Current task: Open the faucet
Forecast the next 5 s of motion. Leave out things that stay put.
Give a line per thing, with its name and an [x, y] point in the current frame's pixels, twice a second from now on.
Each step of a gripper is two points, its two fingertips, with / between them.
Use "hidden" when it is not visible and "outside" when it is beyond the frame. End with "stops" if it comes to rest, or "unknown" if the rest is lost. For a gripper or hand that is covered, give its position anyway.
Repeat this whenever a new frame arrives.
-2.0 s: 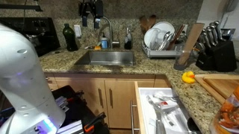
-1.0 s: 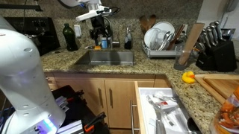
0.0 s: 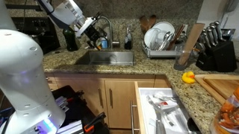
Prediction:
gripper: [108, 42]/[100, 50] [111, 39]/[104, 48] [110, 42]/[104, 50] [119, 33]/[116, 43] [117, 32]/[116, 42] [120, 35]/[118, 44] [115, 31]/[114, 40] [110, 25]/[108, 34] [107, 24]/[105, 32] [115, 31]/[114, 39] [116, 26]/[116, 35]

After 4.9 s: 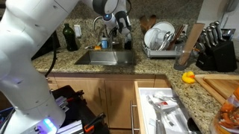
gripper: [115, 27]/[115, 35] [118, 27]/[118, 36] [119, 32]/[119, 40] [117, 35]/[118, 43] [117, 34]/[119, 42] [118, 33]/[119, 41] [116, 31]/[117, 39] [116, 28]/[116, 36] [116, 29]/[116, 37] [115, 31]/[115, 38] [116, 26]/[116, 35]

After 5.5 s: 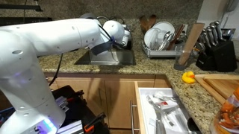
gripper: [115, 29]/[115, 37] [113, 30]/[113, 38] [113, 30]/[114, 38] [114, 26]/[113, 34] [115, 27]/[114, 35] [117, 25]/[118, 33] [117, 24]/[116, 33] [113, 26]/[111, 34] [115, 29]/[115, 37] [116, 24]/[116, 33] [117, 27]/[117, 35]

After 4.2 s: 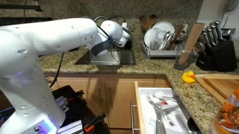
gripper: [116, 27]/[116, 35] [116, 24]/[116, 33] [119, 30]/[118, 38] [120, 32]/[118, 40] [111, 31]/[109, 39] [111, 31]/[111, 39] [111, 28]/[113, 36] [117, 22]/[118, 30] [127, 13]/[129, 22] [127, 13]/[128, 22] [127, 14]/[126, 23]

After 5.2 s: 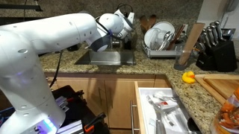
gripper: [126, 17]/[125, 25] [125, 16]/[124, 25] [116, 21]/[114, 29] [118, 23]/[116, 31] [119, 23]/[116, 30] [119, 23]/[116, 30] [119, 26]/[116, 33] [120, 27]/[117, 34] [120, 27]/[117, 34] [121, 28]/[117, 35] [120, 30]/[117, 37]

